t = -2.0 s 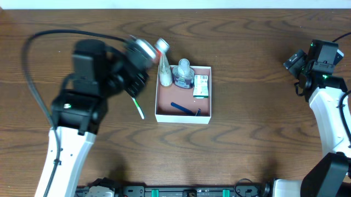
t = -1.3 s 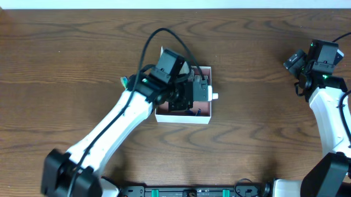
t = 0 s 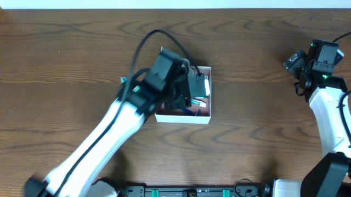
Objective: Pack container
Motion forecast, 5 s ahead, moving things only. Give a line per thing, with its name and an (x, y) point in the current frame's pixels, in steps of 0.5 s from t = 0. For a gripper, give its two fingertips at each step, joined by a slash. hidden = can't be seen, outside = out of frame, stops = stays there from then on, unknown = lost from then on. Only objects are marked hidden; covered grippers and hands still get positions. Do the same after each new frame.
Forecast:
green and white toothbrush: (133, 98) hidden (133, 98) (133, 98) (133, 98) (133, 98) (129, 91) (129, 63) (161, 79) (192, 96) (187, 101)
robot's left gripper: (189, 76)/(191, 96) (134, 68)/(158, 85) (111, 81)/(137, 76) (124, 96)/(143, 88) (126, 107)/(143, 99) (131, 106)/(138, 102) (132, 104)/(132, 104) (128, 53)/(129, 53) (187, 79)/(187, 79) (184, 95)/(184, 96) (175, 87)/(175, 96)

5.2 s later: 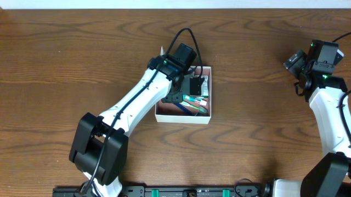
robot's left gripper: (176, 86)/(175, 97) (191, 87)/(191, 102) (127, 70)/(155, 95) (109, 113)/(138, 133) (118, 96)/(148, 109) (91, 93)/(125, 97) (93, 101)/(125, 104) (102, 108)/(131, 113) stops

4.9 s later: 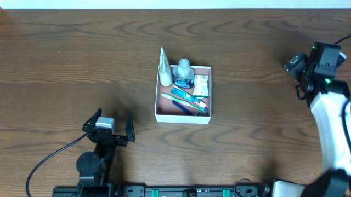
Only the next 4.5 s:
robot's right gripper: (298, 61)/(319, 81) (289, 68)/(311, 85) (264, 97)/(287, 106) (254, 107)/(280, 110) (253, 110)/(282, 110) stops

